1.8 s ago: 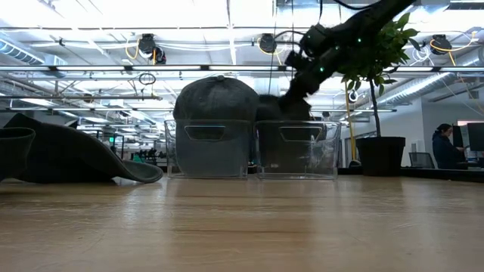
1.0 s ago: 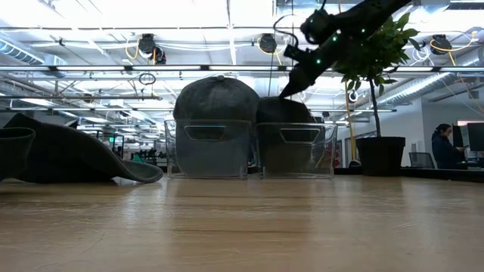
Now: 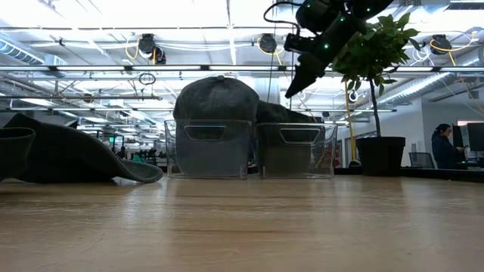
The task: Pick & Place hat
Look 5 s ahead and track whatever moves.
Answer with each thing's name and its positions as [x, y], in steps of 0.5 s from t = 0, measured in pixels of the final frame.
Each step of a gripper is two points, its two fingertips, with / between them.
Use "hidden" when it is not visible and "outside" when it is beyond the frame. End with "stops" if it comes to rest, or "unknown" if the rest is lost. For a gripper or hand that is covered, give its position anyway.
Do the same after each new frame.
left gripper: outside outside outside outside outside outside outside outside [82, 0]/[102, 19] [76, 60]/[100, 67] [77, 143]/[97, 138]
right gripper: [285, 96]/[288, 97] [279, 107]/[282, 109] [277, 118]/[280, 120] [280, 128]/[283, 129] [285, 82]/[288, 82] [290, 32]/[293, 34] outside outside outside outside outside

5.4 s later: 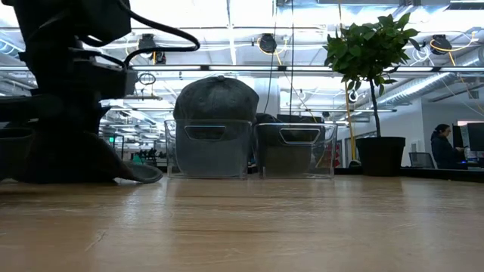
dark green baseball cap: [73, 153] [116, 87] [160, 21] hidden hidden hidden hidden hidden hidden hidden hidden

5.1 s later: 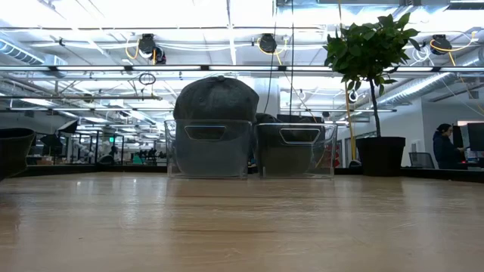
dark green baseball cap: hidden hidden hidden [304, 12] [310, 40] [304, 56] [295, 75] [291, 104] [289, 123] [288, 126] [288, 128]
right gripper: outside outside outside outside [305, 9]/[309, 11] [303, 12]/[307, 14] [299, 33]/[303, 34] [294, 65]/[298, 66] [293, 89]/[298, 89] [292, 89]/[297, 89] [291, 80]/[296, 80]

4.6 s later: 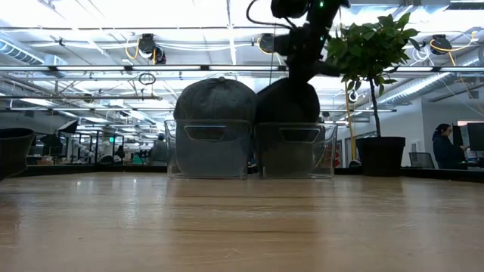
left gripper: outside outside outside outside outside outside outside outside outside [57, 6]/[64, 71] [0, 134]/[0, 150]
right gripper: [292, 88]/[296, 88] [291, 78]/[296, 78] [291, 67]/[295, 68] [290, 57]/[294, 57] [281, 23]/[284, 22] outside outside outside outside outside outside

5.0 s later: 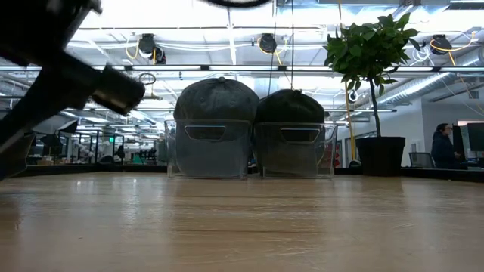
dark olive baseball cap: [14, 152] hidden [14, 134] [109, 81] hidden hidden hidden hidden hidden hidden hidden
left gripper: [0, 134]/[0, 150] outside [0, 113]/[3, 118] outside outside outside outside outside outside outside outside

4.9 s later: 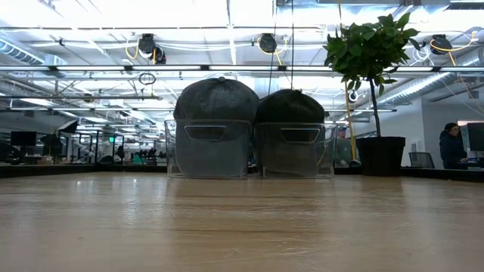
dark olive baseball cap: hidden hidden hidden hidden hidden hidden [299, 15] [315, 24] [314, 45] [308, 68] [295, 76]
right gripper: outside outside outside outside outside outside outside outside outside [307, 32]/[312, 32] [302, 40]/[306, 41]

